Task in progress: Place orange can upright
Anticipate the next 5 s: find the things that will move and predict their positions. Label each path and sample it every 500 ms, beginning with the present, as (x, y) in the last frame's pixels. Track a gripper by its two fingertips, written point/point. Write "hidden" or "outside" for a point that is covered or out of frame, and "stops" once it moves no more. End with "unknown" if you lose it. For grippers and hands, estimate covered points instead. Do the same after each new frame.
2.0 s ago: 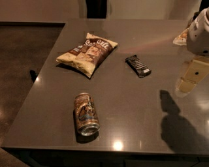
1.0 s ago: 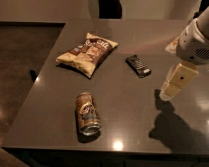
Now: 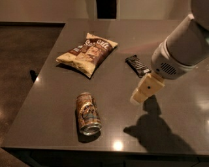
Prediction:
robot gripper: (134, 102)/(153, 60) (129, 103)/(149, 62) (123, 103)/(145, 63) (108, 108)/(132, 69) (92, 113)/(120, 74) (83, 113)/(116, 77) (74, 112)/(111, 79) (66, 111)/(109, 84) (61, 111)/(107, 90) (71, 110)/(100, 97) (75, 109)/(96, 98)

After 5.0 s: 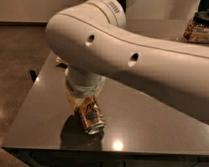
orange can: (91, 113) (97, 99) (104, 86) (107, 81) (110, 74) (113, 69) (117, 68) (121, 70) (125, 73) (129, 75) (129, 77)
robot gripper: (75, 109)/(96, 98) (81, 95)/(100, 85) (85, 81)/(103, 72) (90, 73)/(103, 63) (95, 63)/(104, 54) (100, 59)/(108, 48) (105, 59)/(115, 45) (111, 65)/(121, 49) (116, 70)/(127, 52) (120, 74)/(132, 55) (121, 76)/(133, 58)

